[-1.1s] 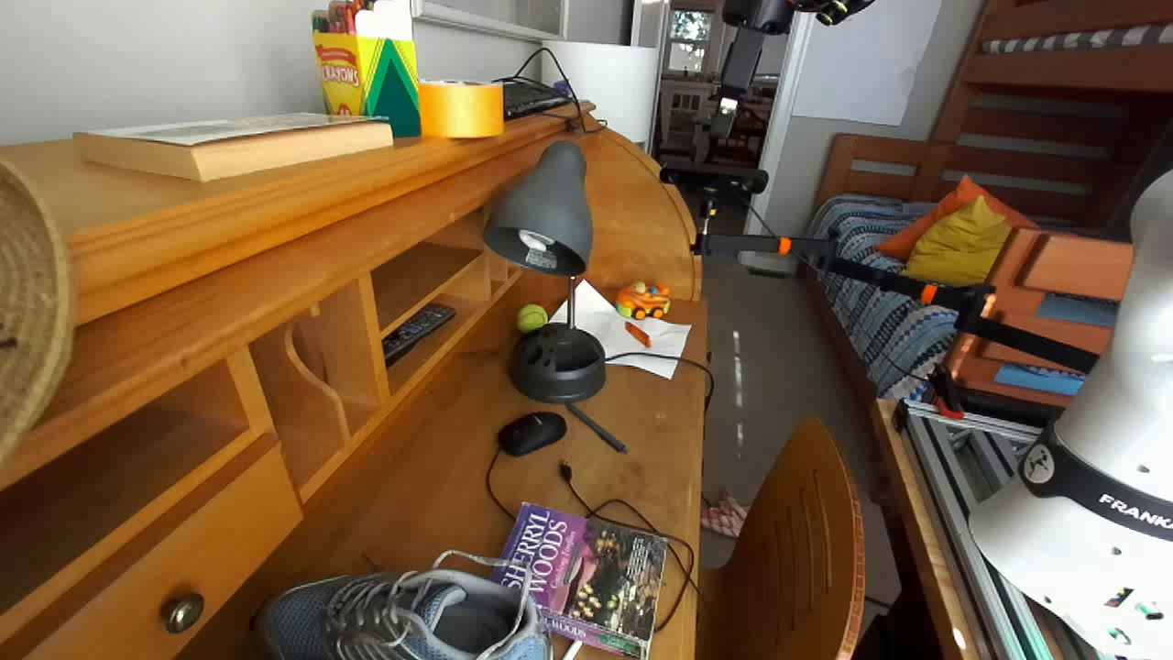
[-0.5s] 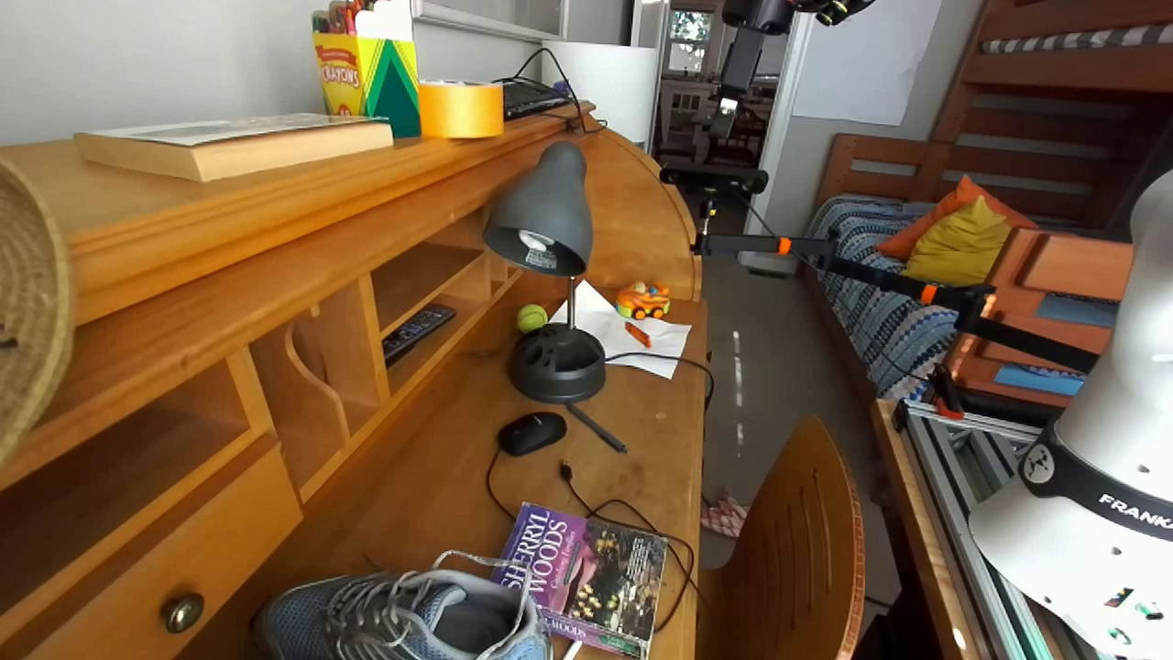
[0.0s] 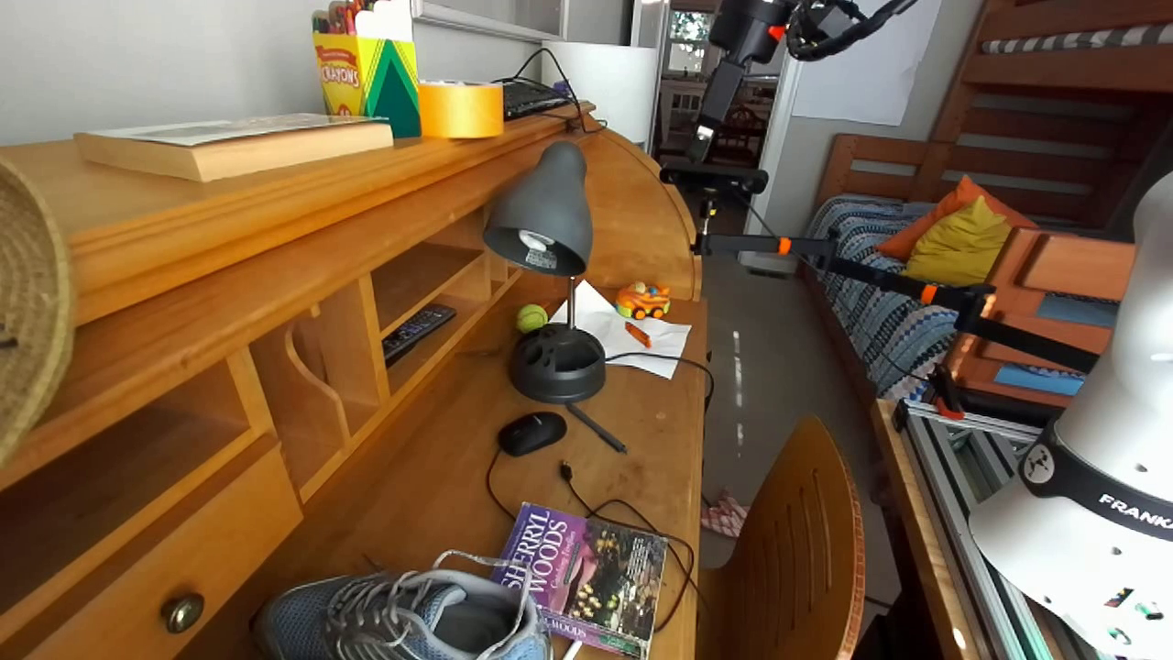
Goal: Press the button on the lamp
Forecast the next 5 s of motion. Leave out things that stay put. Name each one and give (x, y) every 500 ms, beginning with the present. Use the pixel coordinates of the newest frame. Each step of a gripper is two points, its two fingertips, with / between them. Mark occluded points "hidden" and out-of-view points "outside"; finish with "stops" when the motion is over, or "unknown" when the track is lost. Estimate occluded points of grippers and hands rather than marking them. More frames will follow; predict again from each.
gripper: (698, 149)/(695, 161) (685, 187)/(678, 204) (652, 230)/(650, 237) (631, 251)/(631, 251) (624, 255)/(624, 256) (592, 283)/(592, 283) (585, 298)/(585, 298) (570, 313)/(570, 313) (568, 312)/(568, 312) (563, 320)/(563, 320) (551, 322)/(551, 322)

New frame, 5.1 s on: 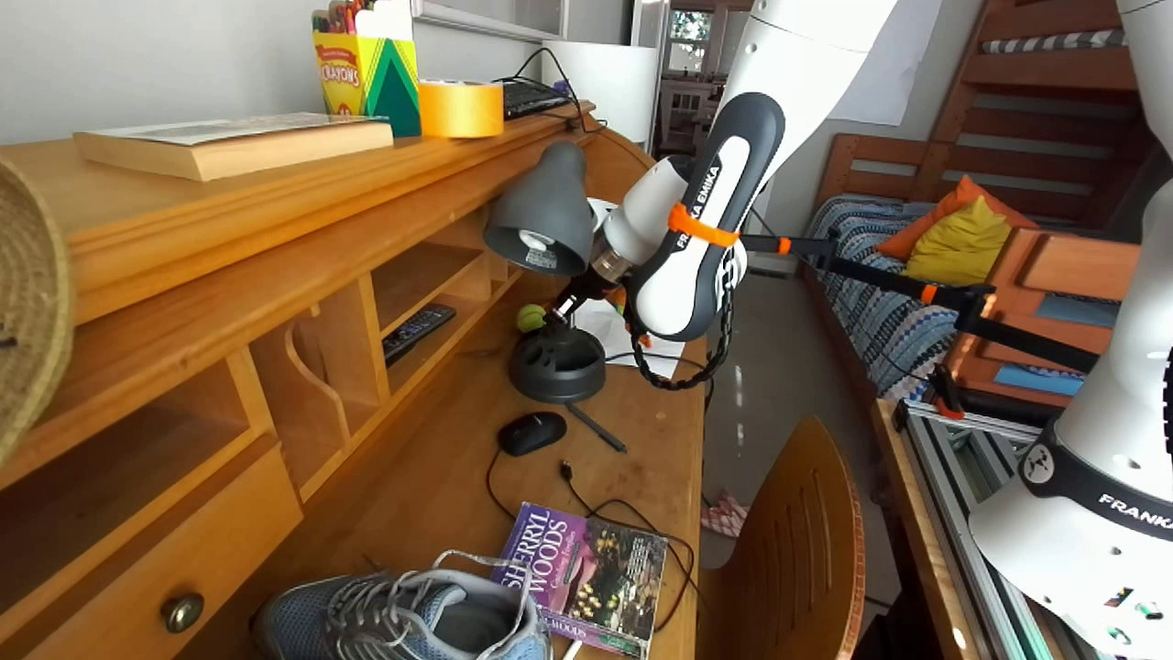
gripper: (548, 322)/(548, 322) (542, 329)/(541, 329) (540, 330)/(540, 330) (540, 325)/(540, 325) (544, 327)/(543, 328) (544, 328)/(543, 328) (544, 331)/(543, 331) (544, 335)/(543, 335) (554, 326)/(554, 326) (604, 317)/(604, 317) (665, 361)/(662, 368)

